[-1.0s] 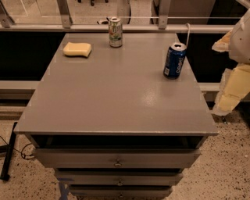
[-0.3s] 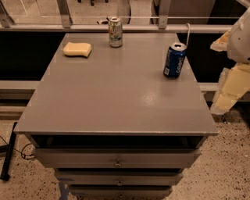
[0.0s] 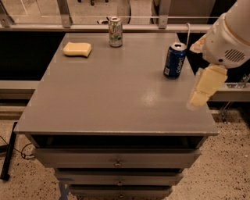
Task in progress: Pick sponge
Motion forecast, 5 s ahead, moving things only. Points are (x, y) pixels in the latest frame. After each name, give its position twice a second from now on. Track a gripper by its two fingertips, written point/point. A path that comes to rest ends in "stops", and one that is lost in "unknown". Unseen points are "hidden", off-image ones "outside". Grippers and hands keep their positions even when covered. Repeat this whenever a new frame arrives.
robot gripper: (191, 107)/(191, 49) (151, 97)/(159, 48) (116, 89)/(132, 46) (114, 86)/(131, 44) (108, 85)/(128, 46) (92, 78)/(115, 43) (82, 71)/(105, 41) (75, 66)/(98, 40) (67, 60)/(90, 39) (69, 59)/(88, 41) (70, 59)/(86, 44)

